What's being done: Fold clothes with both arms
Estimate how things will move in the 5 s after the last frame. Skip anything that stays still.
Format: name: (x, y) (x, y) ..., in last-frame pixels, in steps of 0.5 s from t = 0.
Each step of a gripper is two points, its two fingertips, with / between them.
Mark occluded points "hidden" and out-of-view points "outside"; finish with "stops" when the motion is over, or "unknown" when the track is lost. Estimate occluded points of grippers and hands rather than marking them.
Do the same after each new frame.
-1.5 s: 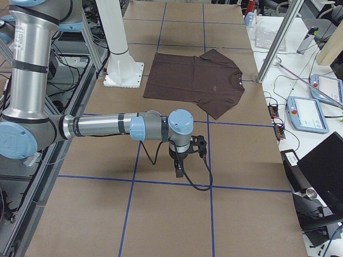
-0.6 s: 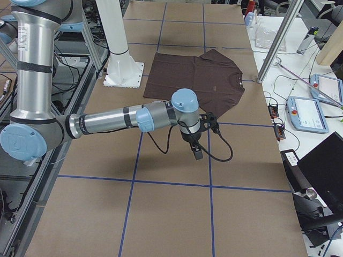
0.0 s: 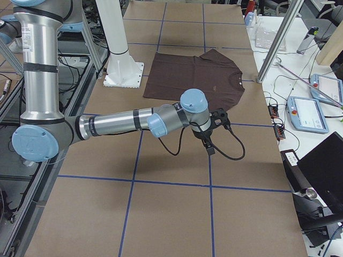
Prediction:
robot's right gripper: (204, 136)/(211, 152) (215, 116)/(220, 131) (220, 105)/(222, 117) (218, 107)/(219, 116) (216, 111)/(217, 119) (215, 112)/(216, 120) (215, 114)/(216, 119) (216, 115)/(216, 115) (219, 110)/(219, 110) (222, 93)/(222, 93) (219, 86)/(219, 86)

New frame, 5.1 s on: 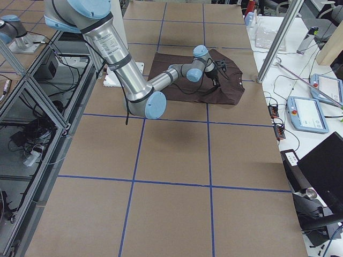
robot's left gripper: outside outside outside outside (215, 7)/(212, 12) (216, 31)/(215, 34) (214, 43)/(215, 46) (214, 47)/(214, 50) (213, 48)/(214, 51) stops
robot's right gripper: (219, 86)/(219, 86) (220, 85)/(220, 85) (221, 82)/(221, 84) (227, 76)/(228, 85) (234, 87)/(238, 99) (234, 103)/(240, 117) (233, 106)/(239, 120) stops

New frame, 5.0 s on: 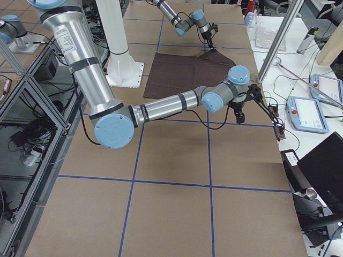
robot's left gripper: (213, 50)/(213, 52) (215, 51)/(215, 51) (215, 57)/(215, 57) (214, 57)/(215, 60) (208, 48)/(207, 53) (193, 46)/(192, 50) (174, 46)/(174, 50) (163, 51)/(163, 53) (157, 52)/(157, 55) stops
robot's right gripper: (232, 108)/(238, 122) (232, 108)/(238, 122) (232, 108)/(238, 122) (232, 108)/(238, 122) (220, 95)/(223, 108) (187, 82)/(186, 94) (161, 84)/(156, 94) (153, 84)/(149, 93) stops

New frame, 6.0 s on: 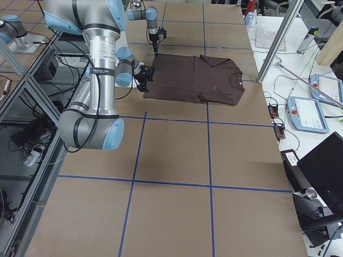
dark brown T-shirt: (194, 79) (194, 79) (194, 79) (194, 79) (194, 79) (194, 79) (194, 79) (194, 79) (191, 77) (187, 74) (187, 75)
robot's left gripper: (156, 53)/(156, 56) (156, 55)/(156, 56) (157, 55)/(157, 55) (157, 55)/(157, 55) (157, 55)/(157, 55) (157, 55)/(157, 55) (157, 55)/(157, 55) (157, 55)/(157, 55) (155, 50)/(155, 50) (148, 31)/(148, 31) (157, 30)/(157, 30)
robot's right gripper: (152, 82)/(148, 92) (152, 82)/(148, 92) (152, 81)/(148, 90) (150, 83)/(145, 89) (149, 89)/(145, 94) (148, 91)/(144, 97) (147, 93)/(143, 97) (146, 96)/(145, 97) (147, 91)/(147, 91) (140, 74)/(140, 75) (148, 70)/(148, 71)

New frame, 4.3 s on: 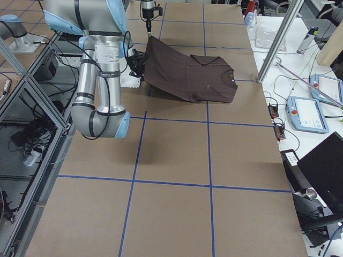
dark brown T-shirt: (188, 74) (187, 75) (188, 75) (194, 76) (196, 77) stops
robot's left gripper: (150, 38)/(150, 38) (150, 29)/(150, 29) (171, 32)/(171, 32) (190, 35)/(190, 35) (203, 45)/(203, 45) (207, 52)/(207, 52) (207, 53)/(207, 53) (203, 44)/(202, 49) (187, 44)/(186, 49) (177, 53)/(177, 56) (175, 55)/(175, 56)
robot's right gripper: (143, 81)/(143, 81) (141, 72)/(141, 72) (163, 70)/(163, 71) (189, 77)/(188, 78) (205, 84)/(205, 84) (213, 91)/(213, 91) (214, 92)/(214, 93) (215, 85)/(213, 94) stops

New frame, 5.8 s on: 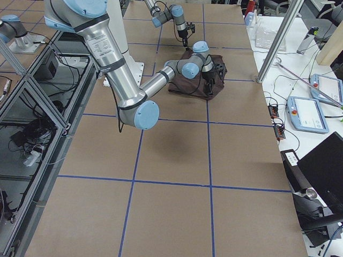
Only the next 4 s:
dark brown T-shirt: (198, 74) (207, 70) (215, 66) stops
robot's left gripper: (188, 50)/(188, 50) (218, 44)/(218, 44) (233, 46)/(233, 46) (233, 38)/(232, 42) (231, 34)/(230, 41) stops
robot's right gripper: (214, 85)/(211, 95) (214, 84)/(211, 94) (213, 83)/(211, 92) (215, 76)/(212, 85) (214, 72)/(211, 80) (211, 77)/(209, 84) (208, 80)/(206, 85) (208, 81)/(206, 85) (207, 83)/(207, 83)

